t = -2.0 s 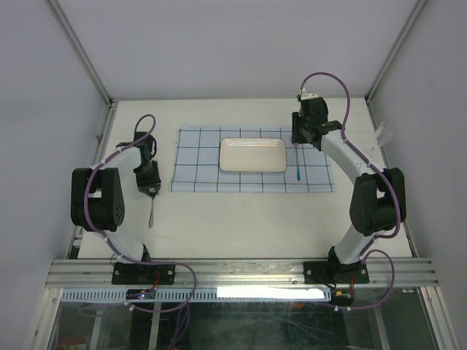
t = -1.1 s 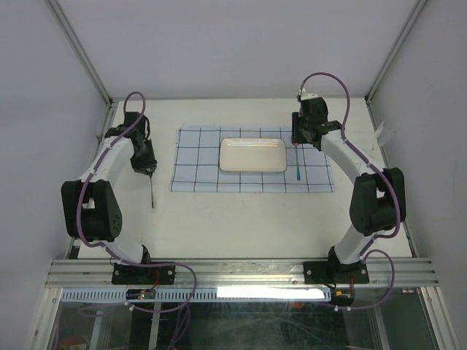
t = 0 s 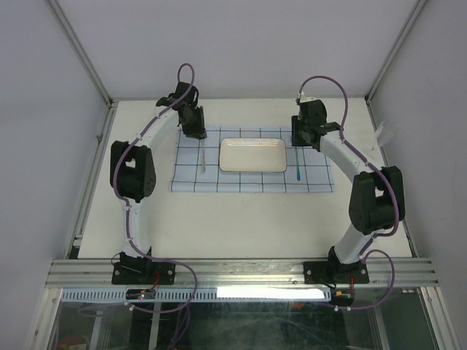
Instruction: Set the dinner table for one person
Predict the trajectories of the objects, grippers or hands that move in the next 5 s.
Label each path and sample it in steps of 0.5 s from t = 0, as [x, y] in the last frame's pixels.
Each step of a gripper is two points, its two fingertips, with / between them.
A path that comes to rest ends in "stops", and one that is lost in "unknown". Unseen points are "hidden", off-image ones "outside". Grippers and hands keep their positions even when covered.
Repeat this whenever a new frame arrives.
silver fork: [203, 152] [210, 156] [205, 159] [201, 162] [202, 159] stops
robot's left gripper: [202, 138]/[206, 137] [207, 143]/[212, 142] [202, 147]/[207, 147] [200, 151]/[205, 151] [202, 148]/[206, 148] [202, 146]/[207, 146] [199, 146]/[210, 145] [196, 136]/[210, 135] [191, 110]/[206, 108] [191, 135]/[206, 133] [196, 143]/[210, 141]
robot's right gripper: [295, 141]/[302, 141] [295, 141]/[302, 141] [295, 141]/[303, 141] [295, 141]/[303, 141] [295, 141]/[303, 141] [295, 141]/[303, 141] [295, 141]/[303, 141] [295, 142]/[303, 141] [302, 129]/[311, 128] [316, 114]/[332, 114] [331, 103]/[348, 104]

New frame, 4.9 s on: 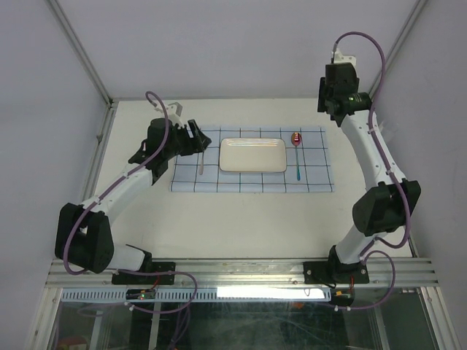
robot's left gripper: [196, 142]/[210, 140] [198, 147]/[212, 145] [201, 150]/[214, 148] [202, 152]/[215, 151] [202, 154]/[215, 152] [201, 154]/[214, 152] [203, 156]/[215, 154] [203, 156]/[215, 154] [198, 154]/[211, 151] [196, 144]/[210, 141] [198, 139]/[211, 135]
robot's right gripper: [329, 105]/[346, 106] [348, 101]/[366, 101] [366, 106]/[384, 107] [387, 113]/[405, 116] [384, 118]/[402, 123] [377, 120]/[394, 125] [377, 115]/[393, 119] [376, 114]/[392, 119] [351, 105]/[367, 108] [325, 105]/[339, 107] [315, 124]/[317, 124]

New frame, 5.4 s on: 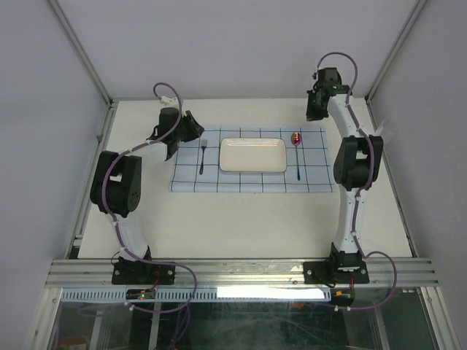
robot's right gripper: [308, 119]/[309, 120] [296, 121]/[297, 121] [292, 131]/[292, 131] [291, 135]/[291, 135] [287, 137]/[288, 137] [288, 120]/[295, 120] [293, 145]/[300, 145] [293, 130]/[300, 129] [299, 130]/[306, 129] [299, 130]/[306, 130] [296, 135]/[303, 134]

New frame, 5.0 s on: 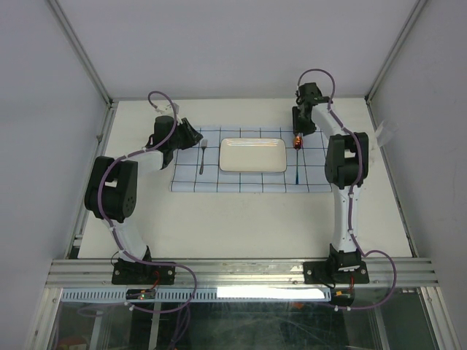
robot's left gripper: [198, 137]/[202, 136] [197, 138]/[202, 136] [197, 139]/[201, 137] [197, 140]/[201, 138] [198, 138]/[202, 136] [202, 132]/[206, 130] [203, 135]/[207, 134] [204, 139]/[207, 137] [204, 140]/[208, 139] [199, 116]/[206, 113] [197, 148]/[205, 145]
robot's right gripper: [296, 135]/[303, 135] [293, 139]/[300, 139] [291, 140]/[297, 139] [293, 139]/[299, 139] [295, 129]/[302, 128] [302, 126]/[309, 125] [304, 124]/[310, 124] [305, 121]/[312, 121] [305, 123]/[312, 122] [312, 113]/[322, 111] [341, 103]/[358, 102]

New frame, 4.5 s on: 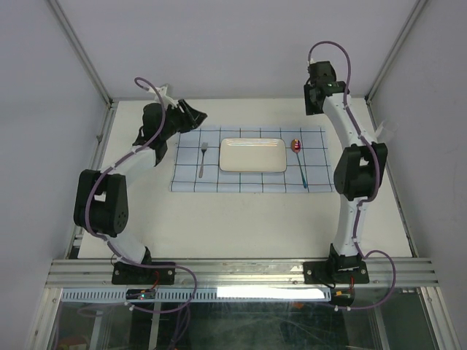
robot's left gripper: [199, 117]/[206, 115] [197, 149]/[204, 147] [192, 166]/[200, 164] [192, 172]/[200, 170] stops
robot's right gripper: [314, 113]/[325, 111] [342, 102]/[359, 100] [360, 114]/[378, 113] [382, 118]/[401, 120] [384, 117]/[403, 121] [374, 119]/[391, 124] [370, 122]/[386, 127] [369, 125]/[384, 129] [369, 110]/[384, 114] [369, 108]/[385, 112] [375, 111]/[390, 115]

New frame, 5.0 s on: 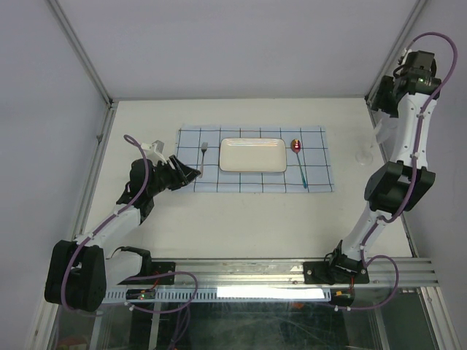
clear wine glass: [377, 139] [377, 140] [378, 141] [378, 141] [376, 138] [366, 127] [341, 117] [316, 114] [302, 113] [299, 115] [301, 118]
robot's right gripper: [376, 112]/[391, 115] [371, 125]/[385, 129] [379, 126]/[381, 126] [380, 125]/[380, 125] [380, 122]/[380, 122] [371, 112]/[371, 112] [346, 96]/[346, 96] [316, 99]/[317, 99] [303, 98]/[303, 98] [301, 99]/[301, 99] [302, 104]/[302, 104]

